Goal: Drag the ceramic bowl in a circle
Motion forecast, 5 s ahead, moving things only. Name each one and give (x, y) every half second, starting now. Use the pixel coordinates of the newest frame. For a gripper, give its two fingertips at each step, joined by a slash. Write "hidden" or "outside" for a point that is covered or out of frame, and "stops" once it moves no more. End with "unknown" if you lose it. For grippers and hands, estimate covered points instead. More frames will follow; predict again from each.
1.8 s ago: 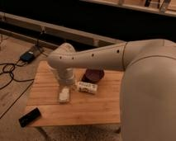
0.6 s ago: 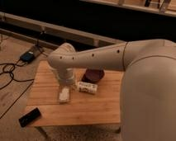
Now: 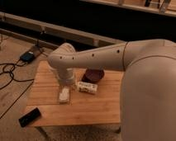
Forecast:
robot's right gripper: (61, 93)/(78, 91) (61, 93)/(78, 91) (63, 91)/(80, 90) (80, 84)/(95, 84) (90, 79)/(104, 80) (94, 76)/(108, 78) (97, 76)/(109, 77) (97, 76)/(109, 77) (97, 76)/(109, 77) (97, 76)/(108, 77) (101, 76)/(105, 76)

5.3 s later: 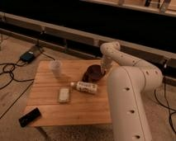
dark purple ceramic bowl: (96, 73) (102, 70) (103, 73) (103, 77) (102, 80) (95, 78) (96, 72) (105, 70) (111, 72) (110, 76) (100, 79)
robot's right gripper: (103, 75)/(106, 75) (110, 72)/(113, 72) (116, 73)/(120, 74) (118, 79)/(122, 79) (110, 82)/(113, 83) (101, 80)/(105, 80) (103, 72)/(106, 72) (112, 70)/(115, 70) (121, 73)/(124, 73) (118, 79)/(122, 79) (108, 82)/(111, 82)

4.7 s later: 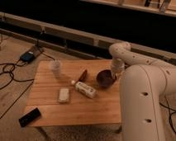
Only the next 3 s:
dark purple ceramic bowl: (106, 78) (97, 80) (93, 74) (101, 71) (107, 70) (104, 73) (101, 74)
robot's right gripper: (114, 81)/(117, 81) (104, 81)/(107, 81) (100, 74)/(103, 74) (106, 69)/(109, 70) (115, 71)/(119, 71) (110, 74)/(113, 74) (108, 75)/(113, 75)

